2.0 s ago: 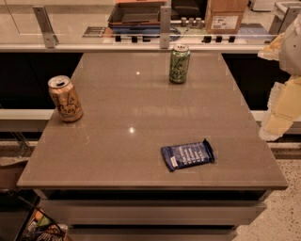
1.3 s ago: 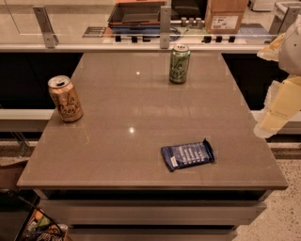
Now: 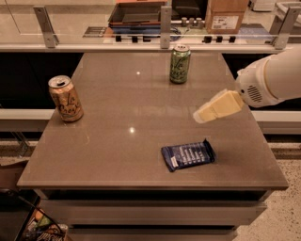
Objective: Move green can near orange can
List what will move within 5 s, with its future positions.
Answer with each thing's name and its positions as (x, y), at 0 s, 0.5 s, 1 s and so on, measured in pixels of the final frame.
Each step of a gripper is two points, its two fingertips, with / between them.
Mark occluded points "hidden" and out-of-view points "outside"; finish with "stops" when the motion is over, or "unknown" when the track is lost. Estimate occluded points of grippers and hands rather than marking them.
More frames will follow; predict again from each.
robot gripper: (196, 119)/(238, 73) (192, 97)/(233, 67) (193, 76)/(232, 55) (190, 69)/(230, 49) (189, 66)/(229, 47) (182, 66)/(222, 47) (172, 65)/(209, 48) (166, 65)/(201, 47) (159, 65)/(193, 47) (161, 62)/(186, 47) (163, 60)/(179, 48)

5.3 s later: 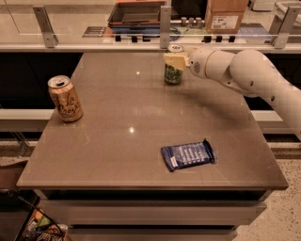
green soda can: (174, 65) (173, 64) (171, 64) (163, 63) (156, 62) (144, 64) (128, 74) (112, 85) (101, 94) (95, 101) (94, 101)
robot gripper: (165, 58)/(175, 49) (163, 57)/(174, 48) (161, 57)/(173, 48) (152, 56)/(164, 45) (143, 55)/(155, 43) (131, 57)/(144, 44) (113, 68)/(128, 54) (97, 80)/(114, 65) (85, 90)/(103, 75) (78, 96)/(97, 80) (76, 97)/(96, 81)

